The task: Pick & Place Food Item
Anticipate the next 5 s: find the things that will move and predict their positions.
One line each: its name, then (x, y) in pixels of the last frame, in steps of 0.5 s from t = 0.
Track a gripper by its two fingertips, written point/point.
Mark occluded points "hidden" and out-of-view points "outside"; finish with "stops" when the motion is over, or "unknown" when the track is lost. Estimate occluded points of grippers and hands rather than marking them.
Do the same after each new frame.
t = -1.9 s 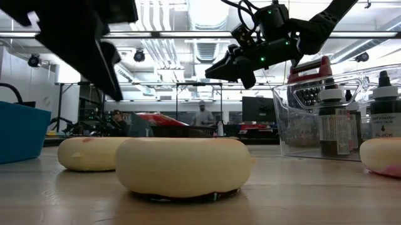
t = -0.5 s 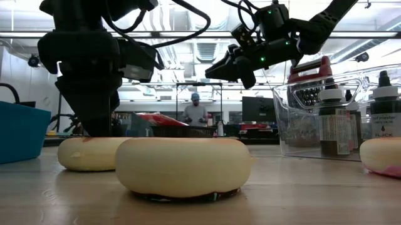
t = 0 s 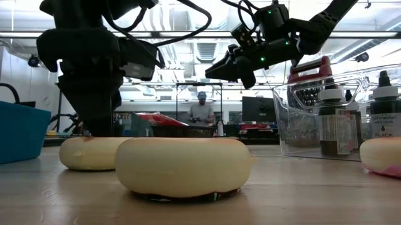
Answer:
cream donut with orange marks: (99, 154) (100, 154) (100, 153) (101, 76) (31, 46) hidden hidden hidden hidden hidden hidden
robot's left gripper: (111, 146)/(108, 144) (111, 144)/(109, 142) (112, 142)/(110, 140) (107, 79)/(105, 73) (41, 50)/(40, 45) (1, 67)/(1, 64) outside outside outside outside (56, 34)/(51, 15)

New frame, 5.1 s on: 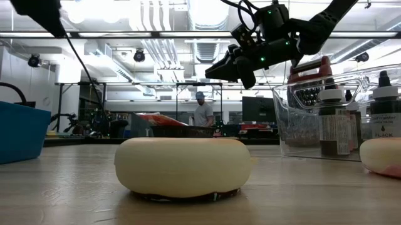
chocolate-iced donut: (183, 169) (183, 169) (183, 169) (183, 169) (183, 169) (183, 169) (183, 168) (185, 165) (174, 134) (127, 68) (77, 26)
robot's left gripper: (66, 37)/(61, 19) (104, 56)/(97, 34) (152, 87)/(152, 64) (166, 127)/(175, 113) (164, 142)/(175, 131) (163, 154)/(175, 147) (164, 157)/(175, 151) (174, 150)/(181, 145) (174, 146)/(178, 142) (137, 55)/(137, 48) (57, 24)/(55, 19)

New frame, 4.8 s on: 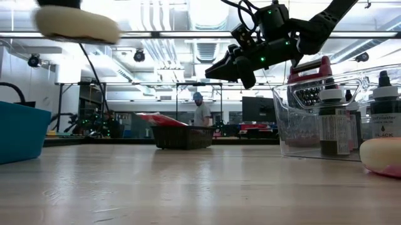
robot's left gripper: (86, 31)/(85, 25) (11, 23)/(9, 18) outside outside outside outside (44, 23)/outside (146, 26)/outside (140, 17)/outside (118, 21)/(115, 0) (115, 8)/outside
robot's right gripper: (205, 75)/(205, 72) (205, 75)/(205, 72) (205, 75)/(205, 72) (205, 75)/(205, 72) (205, 75)/(205, 72) (205, 75)/(205, 72) (205, 75)/(205, 72) (205, 75)/(205, 72) (205, 75)/(205, 72) (205, 75)/(205, 72) (202, 68)/(204, 73)

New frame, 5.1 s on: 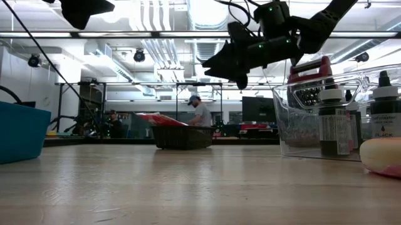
pink-iced donut: (399, 157) (399, 157) (399, 157) (399, 157) (399, 157) (399, 157) (399, 157) (400, 148) (400, 157) stops
robot's right gripper: (202, 66)/(204, 73) outside/(216, 11) outside outside outside outside outside outside outside outside outside

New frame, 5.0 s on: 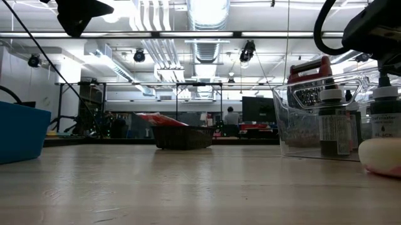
pink-iced donut: (398, 157) (393, 119) (331, 54) (264, 11) (221, 9) (216, 23) (224, 53) (230, 132) (231, 150) stops
robot's left gripper: (114, 9)/outside (114, 10)/outside (111, 7)/outside (114, 5)/outside (118, 2)/outside (116, 11)/outside stops
robot's right gripper: outside outside (357, 53)/(362, 58) (273, 3)/(276, 8) (232, 11)/(236, 14) (229, 17)/(233, 19) (229, 18)/(232, 20) (229, 17)/(232, 20) (223, 36)/(226, 39) (220, 38)/(227, 43) (224, 39)/(233, 44)

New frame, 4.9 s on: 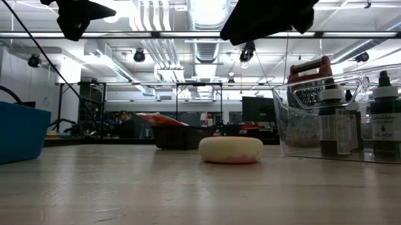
robot's right gripper: (223, 40)/(231, 44) (244, 85)/(250, 86) (243, 101)/(245, 103) (223, 91)/(229, 94) (233, 61)/(230, 63) (238, 91)/(233, 88) (249, 146)/(236, 124) (244, 152)/(236, 128) (249, 166)/(240, 139) (246, 164)/(238, 137) (244, 163)/(235, 138)

